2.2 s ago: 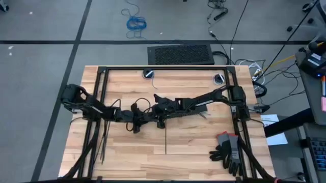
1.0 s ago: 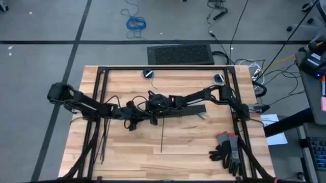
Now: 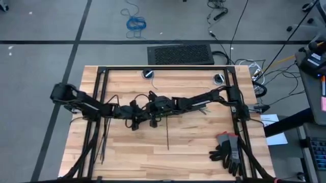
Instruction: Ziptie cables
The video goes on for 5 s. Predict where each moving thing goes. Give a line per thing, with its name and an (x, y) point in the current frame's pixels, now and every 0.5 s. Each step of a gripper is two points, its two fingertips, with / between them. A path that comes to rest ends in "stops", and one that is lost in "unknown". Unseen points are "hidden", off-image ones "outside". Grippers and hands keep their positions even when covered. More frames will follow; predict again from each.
black slotted cable duct: (176, 109) (175, 108) (174, 108) (174, 108) (174, 108) (174, 107) (174, 106) (175, 105) (173, 104) (171, 103) (170, 103)
right gripper: (154, 110)/(155, 113) (150, 110)/(151, 113) (148, 110)/(148, 113) (147, 110)/(148, 113) (147, 110)/(147, 112) (148, 108)/(149, 111) (150, 107)/(151, 111) (152, 106)/(152, 110) stops

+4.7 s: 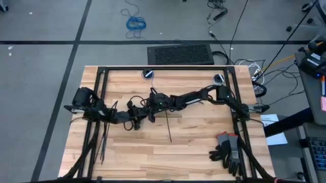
right gripper: (154, 106)/(154, 110) (154, 106)/(154, 109) (154, 106)/(155, 109) (155, 105)/(155, 108) (155, 105)/(156, 108) (154, 105)/(154, 107) (154, 105)/(155, 107) (152, 105)/(153, 108) (151, 105)/(151, 108) (150, 105)/(151, 108) (147, 105)/(147, 107)

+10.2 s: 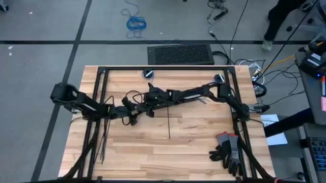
left gripper: (146, 106)/(147, 109) (146, 106)/(147, 109) (146, 106)/(147, 109) (146, 106)/(147, 109) (144, 105)/(145, 110) (139, 103)/(140, 111) (134, 100)/(135, 112) (130, 99)/(132, 110) (127, 98)/(129, 109) stops
right gripper: (150, 104)/(150, 107) (150, 104)/(151, 107) (150, 104)/(151, 107) (149, 103)/(150, 108) (153, 100)/(154, 107) (165, 96)/(165, 104) (177, 92)/(176, 101) (187, 98)/(185, 105) (196, 106)/(195, 111) (197, 105)/(197, 110) (199, 104)/(199, 109)

